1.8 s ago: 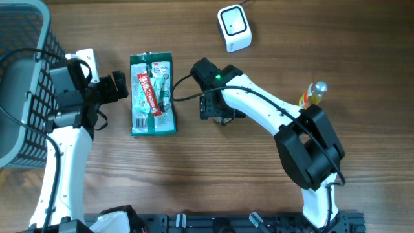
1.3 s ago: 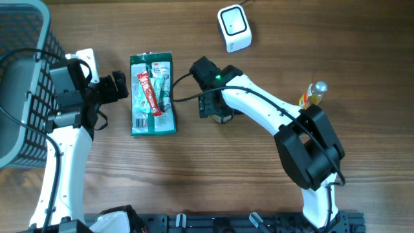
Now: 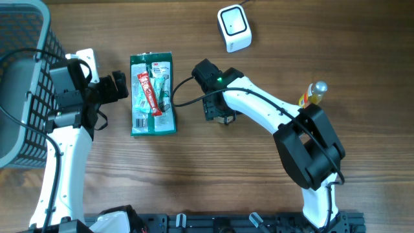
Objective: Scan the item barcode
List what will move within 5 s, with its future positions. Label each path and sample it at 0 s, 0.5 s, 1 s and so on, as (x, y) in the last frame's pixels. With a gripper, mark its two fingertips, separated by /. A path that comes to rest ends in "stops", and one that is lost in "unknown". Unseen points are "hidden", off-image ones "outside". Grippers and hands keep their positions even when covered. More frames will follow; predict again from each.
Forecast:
small jar with green lid: (223, 112) hidden hidden hidden hidden hidden (264, 105) (264, 105) (264, 105) (278, 105) (285, 104)
robot's right gripper: (213, 113)/(234, 109) (219, 55)/(243, 51) outside outside outside/(247, 1) (263, 70)/(287, 70) (251, 106)/(275, 106) (244, 72)/(246, 72) (242, 103)/(243, 103) (267, 104)/(269, 104) (194, 78)/(200, 77)

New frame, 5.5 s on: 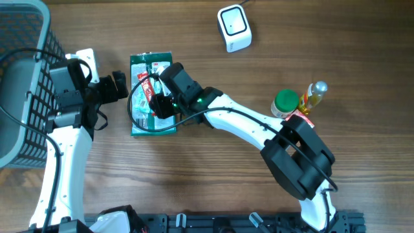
red stick sachet: (149, 94) (149, 94) (148, 92) (154, 95) (177, 99) (178, 111) (176, 117) stops
robot's right gripper: (150, 105)/(161, 101) (152, 109)/(163, 105) (152, 110)/(160, 108) (165, 109)/(166, 108) (191, 112)/(192, 112) (189, 120)/(190, 120) (190, 123)/(190, 122) (188, 134)/(191, 121) (185, 122)/(188, 118) (189, 124)/(191, 121) (187, 125)/(191, 119)

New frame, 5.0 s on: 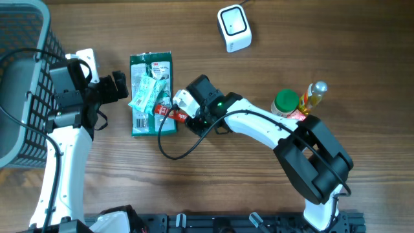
red stick sachet: (177, 115) (177, 115) (177, 115) (181, 111) (191, 100) (202, 92) (214, 87) (225, 82) (240, 57) (250, 26) (238, 27)
robot's right gripper: (187, 125)/(192, 118) (190, 121)/(193, 115) (191, 121)/(194, 115) (193, 123)/(195, 119) (192, 126)/(192, 125) (216, 105)/(216, 105) (239, 120)/(239, 120) (238, 116)/(238, 116) (258, 90)/(259, 90) (250, 45)/(251, 45) (239, 36)/(240, 36)

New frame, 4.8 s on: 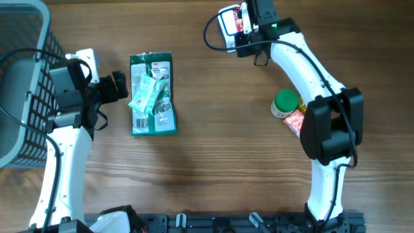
red stick sachet: (239, 27) (236, 26) (258, 19) (260, 56) (261, 92) (262, 116) stops
small light teal packet: (148, 94) (148, 94) (148, 94) (148, 94) (148, 94) (148, 94) (148, 94) (148, 94) (159, 90) (187, 98) (202, 105)
robot's right gripper: (242, 43)/(243, 43) (238, 44)/(239, 44) (259, 42)/(260, 42) (256, 116)/(257, 116) (257, 127)/(268, 128) (220, 99)/(232, 99) (148, 95)/(172, 92) (148, 95)/(159, 95) (155, 90)/(155, 90) (207, 106)/(208, 106) (201, 84)/(202, 84)

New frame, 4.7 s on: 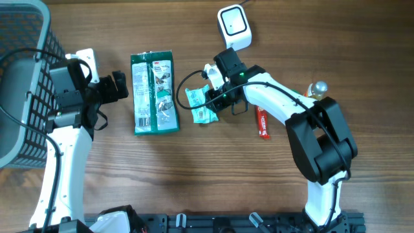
robot's right gripper: (206, 105)/(215, 101) (197, 97)/(197, 97) (197, 120)/(197, 120) (193, 99)/(193, 99) (187, 113)/(187, 113) (189, 106)/(189, 106) (201, 127)/(201, 127) (199, 101)/(219, 100) (198, 99)/(226, 97) stops

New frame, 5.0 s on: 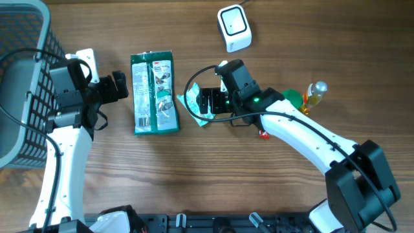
small light teal packet: (197, 105) (199, 105) (197, 109) (199, 118) (197, 120) (198, 122) (199, 123) (201, 122) stops
robot's right gripper: (198, 99)/(226, 97) (198, 79)/(209, 75) (201, 117)/(210, 115) (192, 85)/(207, 77) (212, 112)/(232, 107) (197, 117)/(197, 117) (193, 130)/(194, 130) (183, 123)/(184, 123) (181, 119)/(182, 119) (199, 129)/(199, 129) (203, 111)/(216, 107)

